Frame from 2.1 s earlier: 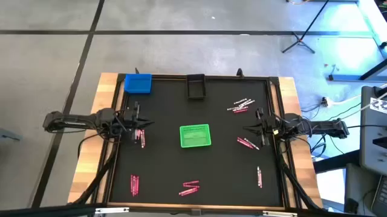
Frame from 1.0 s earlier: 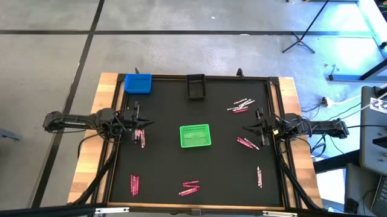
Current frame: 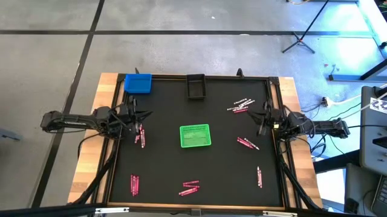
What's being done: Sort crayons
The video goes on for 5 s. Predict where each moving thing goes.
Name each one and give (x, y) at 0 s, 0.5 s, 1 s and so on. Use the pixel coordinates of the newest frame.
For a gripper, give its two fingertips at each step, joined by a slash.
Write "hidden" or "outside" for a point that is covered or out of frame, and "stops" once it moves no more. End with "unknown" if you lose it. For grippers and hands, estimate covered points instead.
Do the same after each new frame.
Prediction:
white crayon: (240, 101) (240, 101) (240, 101) (240, 101) (240, 101) (240, 101) (239, 102) (232, 91) (219, 86) (209, 84) (205, 87)
right gripper: (246, 112)/(247, 111) (248, 95)/(250, 91) (243, 99)/(244, 94) (239, 103)/(239, 97) (238, 104)/(237, 99) (239, 104)/(238, 99) (239, 103)/(238, 101) (232, 92)/(232, 90) (217, 86)/(218, 84) (211, 83)/(212, 80) (215, 83)/(217, 79)

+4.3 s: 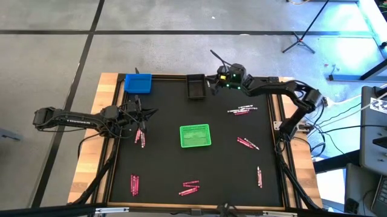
white crayon: (211, 83) (206, 86) (202, 89) (197, 92) stops
white crayon: (246, 107) (246, 107) (246, 107) (246, 107) (245, 107) (245, 107) (245, 106) (247, 103) (248, 101) (243, 97) (239, 95)
right gripper: (209, 83)/(210, 81) (213, 83)/(215, 80) (218, 83)/(220, 78) (223, 83)/(224, 77) (230, 92)/(230, 87) (236, 101)/(236, 96) (242, 108)/(241, 103) (244, 105)/(244, 101) (246, 101)/(247, 99) (241, 98)/(241, 95) (236, 96)/(237, 94)

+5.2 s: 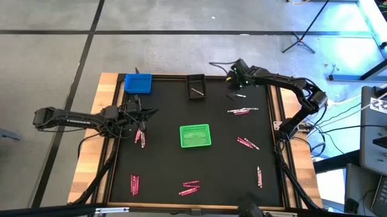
white crayon: (239, 95) (239, 96) (239, 97) (236, 94) (220, 85) (201, 82) (198, 86) stops
left gripper: (158, 108)/(158, 109) (158, 108)/(158, 109) (158, 108)/(158, 109) (158, 108)/(158, 109) (158, 108)/(158, 109) (158, 107)/(158, 108) (158, 107)/(158, 108) (161, 107)/(161, 111) (170, 108)/(170, 113) (179, 111)/(178, 117) (181, 113)/(180, 117)
right gripper: (236, 96)/(236, 93) (237, 97)/(237, 95) (237, 98)/(238, 96) (234, 94)/(235, 92) (219, 86)/(220, 84) (199, 83)/(201, 81) (198, 86)/(200, 81) (206, 91)/(207, 85) (217, 113)/(218, 106) (233, 109)/(232, 102) (234, 112)/(233, 107)

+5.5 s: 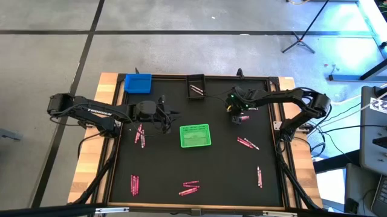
white crayon: (250, 108) (250, 108) (250, 108) (250, 108) (250, 108) (250, 108) (250, 108) (250, 108) (250, 108) (249, 108) (233, 93)
white crayon: (235, 110) (230, 104) (219, 94) (209, 90) (200, 86) (197, 91) stops
pink crayon: (242, 119) (247, 136) (249, 140) stops
right gripper: (234, 112)/(233, 109) (229, 105)/(229, 103) (217, 95)/(218, 92) (206, 90)/(207, 87) (195, 86)/(196, 81) (210, 87)/(211, 82) (238, 99)/(238, 93) (247, 109)/(246, 104) (248, 109)/(248, 105) (249, 109)/(249, 107) (233, 95)/(233, 92)

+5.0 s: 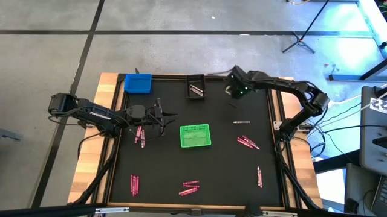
white crayon: (233, 93) (215, 87) (202, 85) (198, 86) stops
white crayon: (241, 122) (241, 122) (241, 122) (241, 122) (241, 122) (241, 122) (241, 122) (240, 122) (234, 117) (220, 105) (201, 92)
right gripper: (233, 95)/(233, 92) (213, 87)/(215, 85) (201, 85)/(202, 84) (198, 89)/(201, 84) (214, 101)/(215, 96) (229, 114)/(229, 109) (241, 124)/(241, 119) (240, 123)/(240, 120) (234, 118)/(235, 116) (219, 106)/(219, 104) (200, 93)/(200, 91)

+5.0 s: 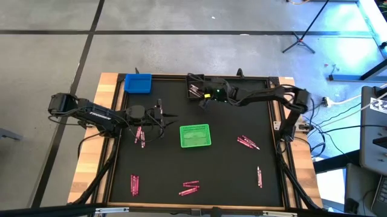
pink crayon: (137, 136) (137, 136) (137, 136) (137, 136) (137, 136) (137, 136) (136, 135) (135, 135) (134, 133) (135, 126) hidden
left gripper: (178, 116)/(177, 121) (178, 116)/(176, 122) (178, 117)/(176, 123) (175, 116)/(173, 122) (156, 124)/(152, 128) (141, 134)/(135, 133) (140, 134)/(135, 133) (138, 134)/(135, 133) (136, 132)/(135, 131) (142, 121)/(140, 120) (156, 107)/(154, 108)
right gripper: (200, 93)/(200, 91) (197, 93)/(197, 89) (199, 98)/(199, 92) (208, 118)/(208, 111) (210, 130)/(209, 122) (207, 129)/(208, 122) stops

